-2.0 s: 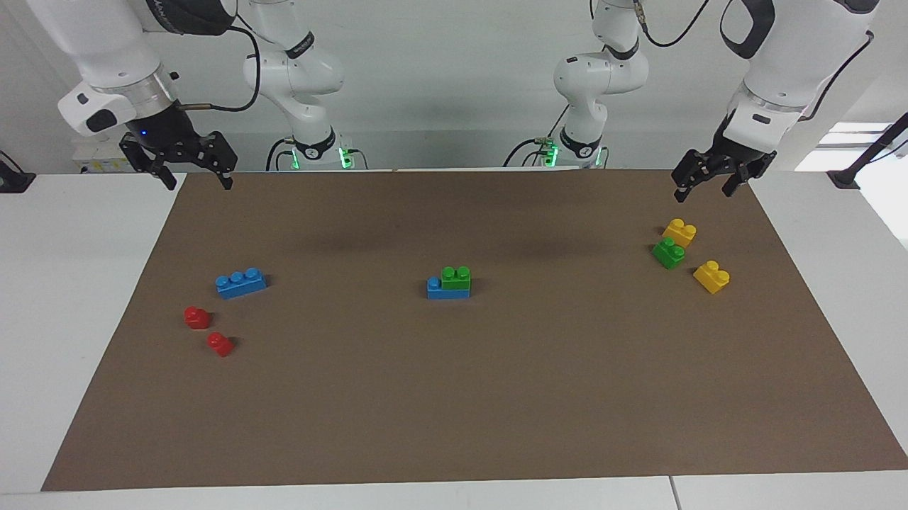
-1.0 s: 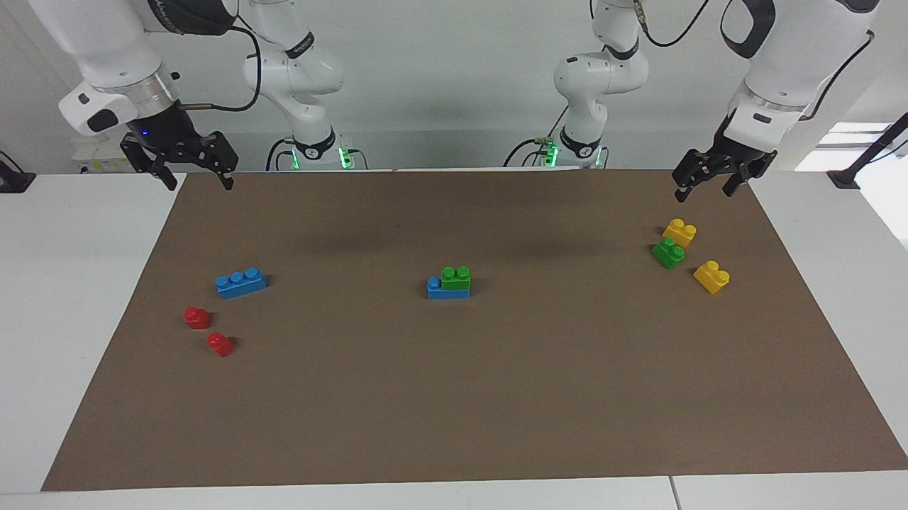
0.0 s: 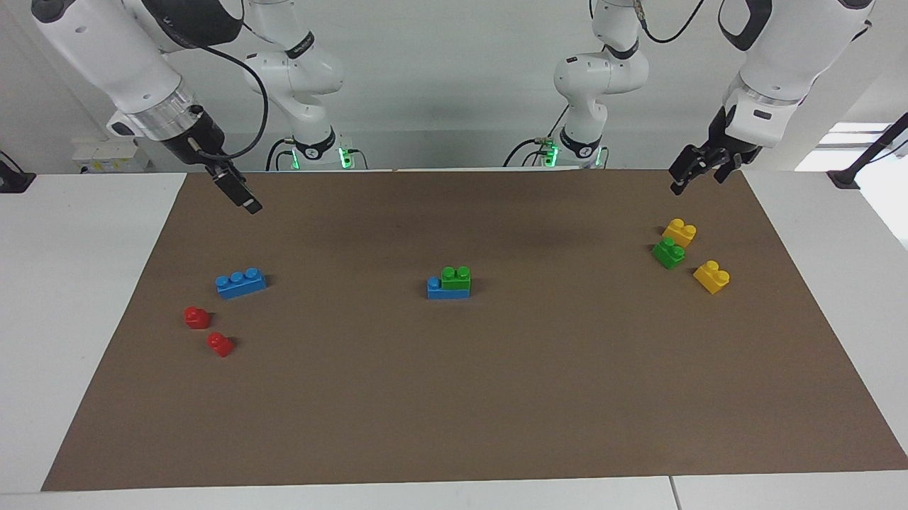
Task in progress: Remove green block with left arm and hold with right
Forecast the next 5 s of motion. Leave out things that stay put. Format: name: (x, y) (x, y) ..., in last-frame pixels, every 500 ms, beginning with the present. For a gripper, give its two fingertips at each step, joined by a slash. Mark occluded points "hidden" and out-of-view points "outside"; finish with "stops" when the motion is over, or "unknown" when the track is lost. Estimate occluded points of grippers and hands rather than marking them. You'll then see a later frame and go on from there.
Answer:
robot's left gripper: (679, 191)/(720, 180) (622, 190)/(652, 168) (577, 194)/(587, 162) (544, 207)/(542, 175) (510, 230)/(506, 197) (484, 252)/(477, 219) (471, 270)/(464, 238) (466, 284)/(458, 252) (465, 289)/(457, 257) stops
robot's right gripper: (241, 185)/(256, 209) (304, 200)/(311, 231) (348, 231)/(353, 263) (383, 244)/(386, 276) (400, 253)/(402, 285) (423, 265)/(424, 295) (432, 269)/(434, 299) (435, 275)/(437, 303) (431, 278)/(432, 306) (438, 276)/(439, 303) (442, 285)/(443, 297)

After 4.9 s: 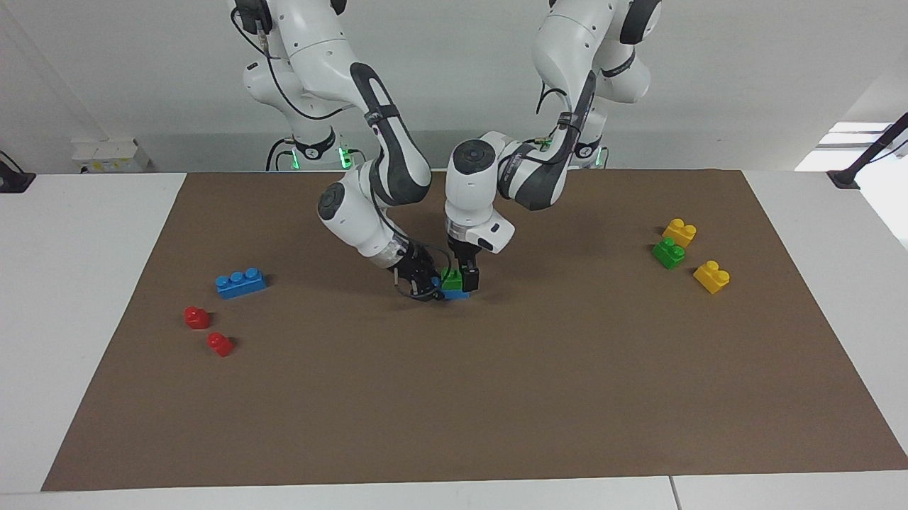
long blue block: (450, 290) (450, 293) (450, 293) (451, 294) (451, 295) (447, 294) (398, 288) (318, 286) (281, 300) (275, 313) (269, 317)
small green block: (455, 279) (455, 282) (455, 282) (456, 282) (463, 277) (479, 272) (517, 280) (571, 288) (627, 291) (657, 292) (665, 293)
robot's left gripper: (467, 291)/(459, 260) (467, 291)/(459, 260) (467, 291)/(459, 266) (468, 290)/(464, 278) (471, 286)/(466, 274) (489, 277)/(484, 265) (529, 290)/(526, 277) (587, 299)/(586, 286) (643, 303)/(644, 290) (677, 304)/(680, 292) (687, 305)/(690, 294)
robot's right gripper: (442, 284)/(443, 297) (444, 286)/(444, 298) (443, 287)/(443, 299) (444, 288)/(444, 299) (445, 289)/(445, 300) (444, 291)/(444, 302) (392, 282)/(392, 295) (303, 284)/(304, 296) (266, 299)/(267, 311) (264, 315)/(265, 327) (258, 318)/(259, 330)

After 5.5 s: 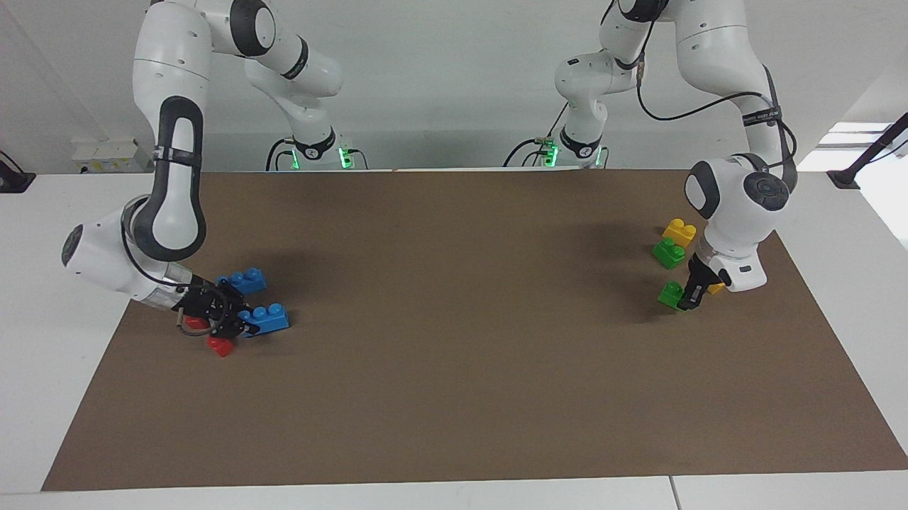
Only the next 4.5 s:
robot's left gripper: (684, 308)/(688, 298) (686, 312)/(690, 301) (688, 311)/(693, 301) (685, 317)/(698, 291) (693, 313)/(706, 287) (706, 289)/(733, 268) (691, 258)/(731, 247) (680, 220)/(726, 214) (679, 203)/(724, 199) (679, 197)/(724, 193)
robot's right gripper: (255, 315)/(256, 335) (249, 313)/(249, 339) (256, 313)/(256, 339) (256, 315)/(255, 342) (250, 304)/(254, 330) (224, 275)/(249, 295) (190, 218)/(238, 220) (174, 199)/(226, 197) stops

